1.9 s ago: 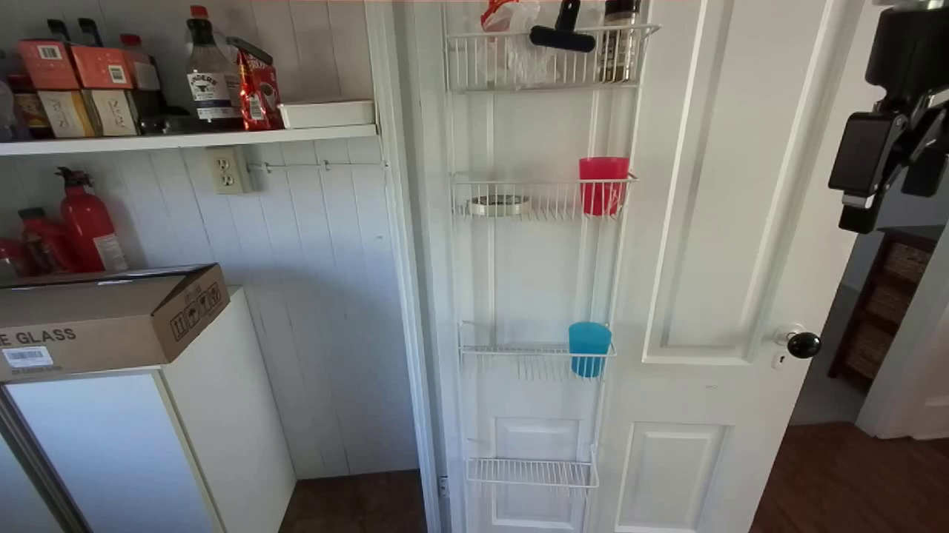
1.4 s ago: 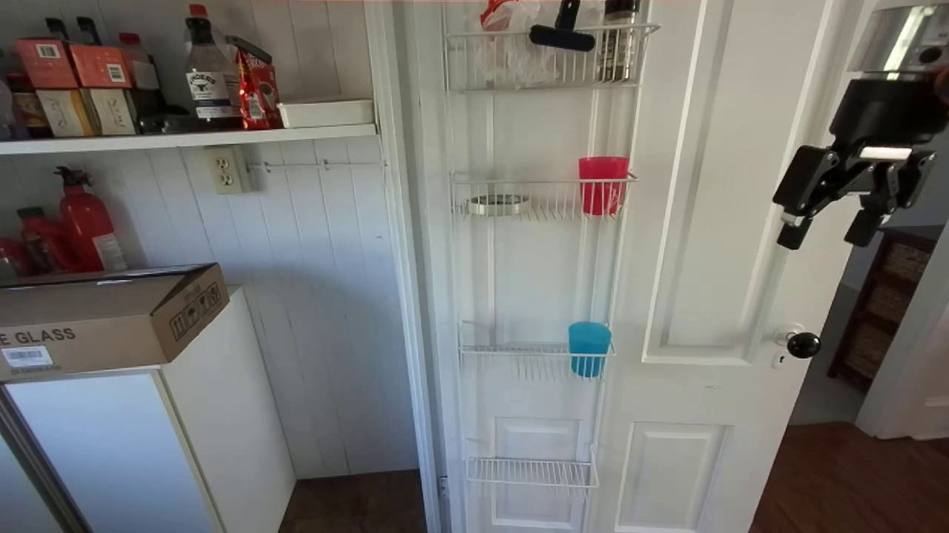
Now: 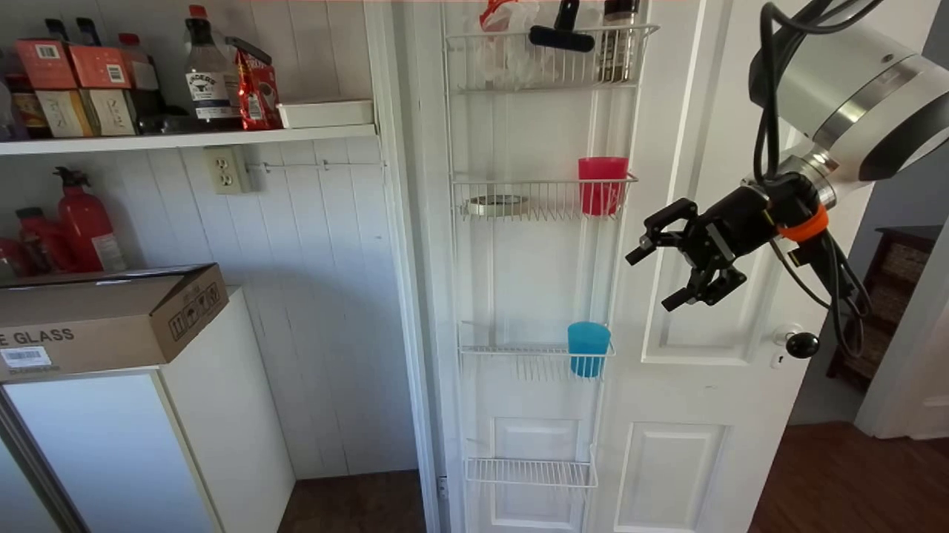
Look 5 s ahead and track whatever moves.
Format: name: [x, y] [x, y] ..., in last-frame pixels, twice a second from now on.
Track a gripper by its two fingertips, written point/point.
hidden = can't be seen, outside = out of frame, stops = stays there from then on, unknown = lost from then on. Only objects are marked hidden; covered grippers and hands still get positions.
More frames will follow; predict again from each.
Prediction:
gripper: [664, 308]/[630, 267] [661, 322]/[625, 283] [646, 339]/[607, 309] [637, 334]/[597, 314] [631, 334]/[590, 321] [629, 333]/[589, 323] [629, 338]/[588, 327] [633, 340]/[591, 325] [629, 350]/[587, 330] [619, 358]/[577, 335] [620, 356]/[579, 334]

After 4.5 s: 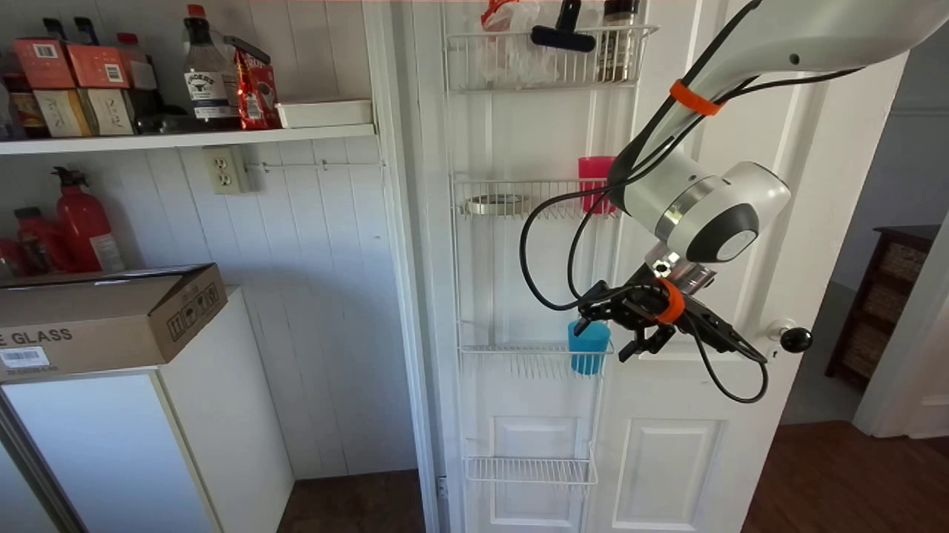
gripper: [619, 358]/[578, 335] [619, 357]/[578, 335] [631, 336]/[591, 316] [635, 346]/[598, 322] [633, 356]/[597, 329] [629, 362]/[594, 334] [630, 358]/[600, 334] [633, 357]/[610, 340] [637, 357]/[613, 341] [636, 355]/[604, 334] [626, 346]/[593, 325]

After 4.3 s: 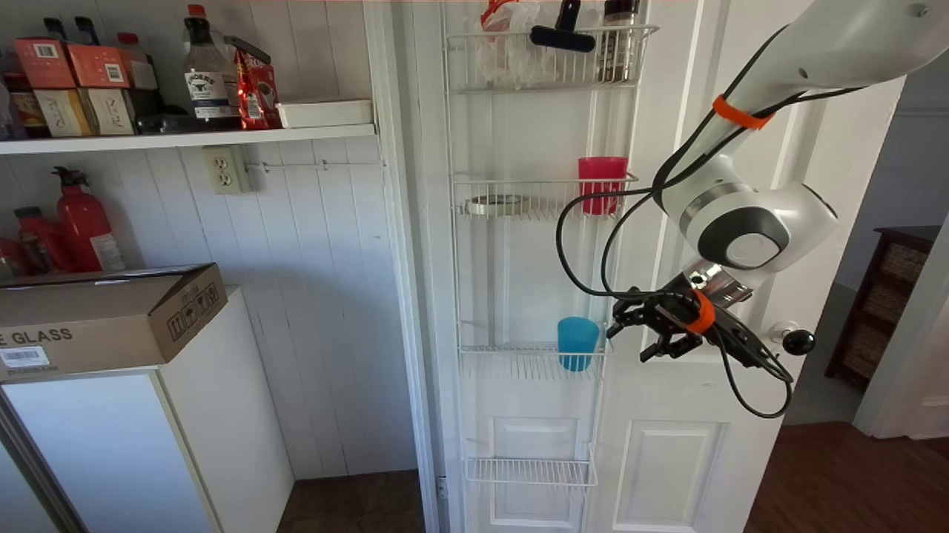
gripper: [640, 358]/[609, 337] [627, 350]/[595, 329] [622, 340]/[591, 320] [615, 333]/[586, 314] [607, 332]/[580, 313] [598, 332]/[571, 310] [601, 332]/[570, 307] [606, 335]/[572, 309] [603, 334]/[573, 311] [606, 339]/[575, 314] [601, 342]/[579, 325]

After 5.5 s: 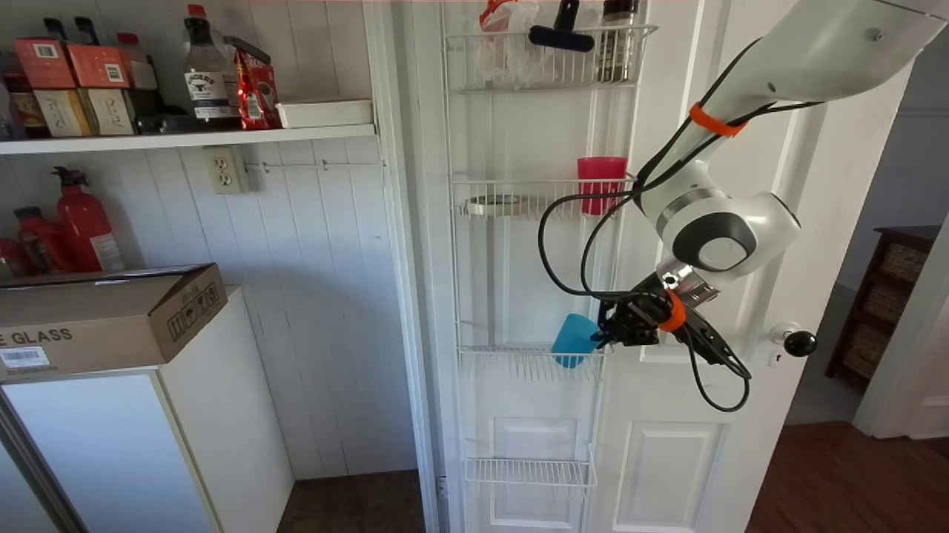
blue plastic cup: [575, 341] [574, 332] [583, 317] [617, 317] [654, 306] [668, 298] [692, 241] [701, 173] [682, 126] [658, 120] [645, 117]
gripper: [597, 346]/[591, 342] [593, 339]/[591, 338] [599, 326]/[598, 325] [637, 326]/[636, 325] [676, 312]/[675, 311] [688, 303]/[687, 302] [715, 242]/[713, 241] [722, 176]/[721, 175] [703, 127]/[702, 125] [677, 123]/[675, 122] [665, 125]/[664, 124]

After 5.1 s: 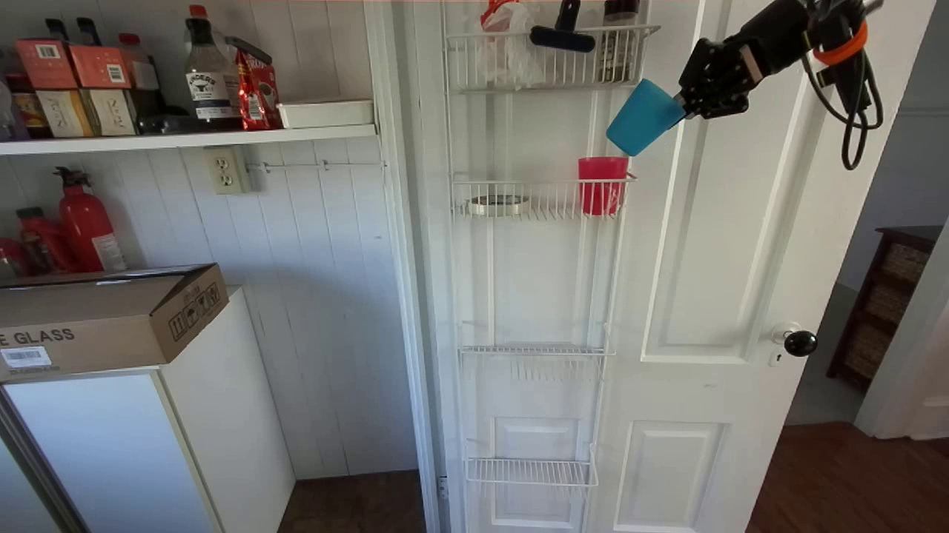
blue plastic cup: [644, 117] [634, 132] [622, 148] [594, 169] [593, 174] [595, 175] [595, 175] [595, 175] [594, 174] [590, 173] [574, 173]
red plastic cup: [602, 185] [602, 183] [601, 182] [591, 185] [592, 186] [593, 187] [593, 187] [593, 187] [593, 187] [590, 187] [572, 187]
gripper: [663, 125]/[662, 124] [652, 137]/[651, 135] [645, 152]/[643, 150] [642, 157]/[632, 148] [650, 157]/[624, 134] [647, 161]/[617, 130] [640, 167]/[610, 131] [631, 176]/[603, 137] [630, 172]/[602, 135] [616, 165]/[600, 144] [613, 164]/[604, 153]

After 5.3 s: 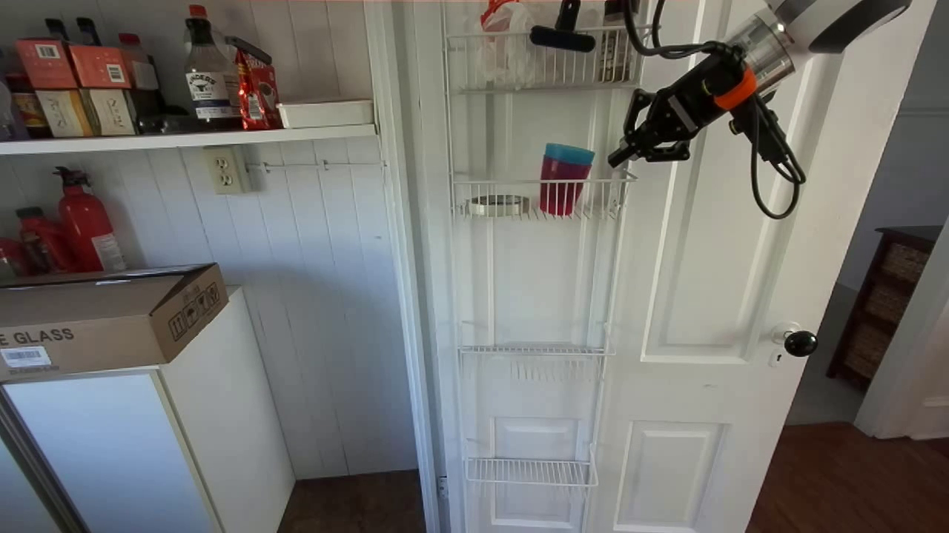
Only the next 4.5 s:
gripper: [610, 164]/[610, 163] [614, 169]/[608, 162] [620, 176]/[596, 147] [618, 180]/[591, 136] [608, 177]/[588, 144] [594, 165]/[586, 152] [595, 157]/[581, 131] [584, 149]/[576, 133] [584, 157]/[574, 141] [585, 165]/[575, 154]

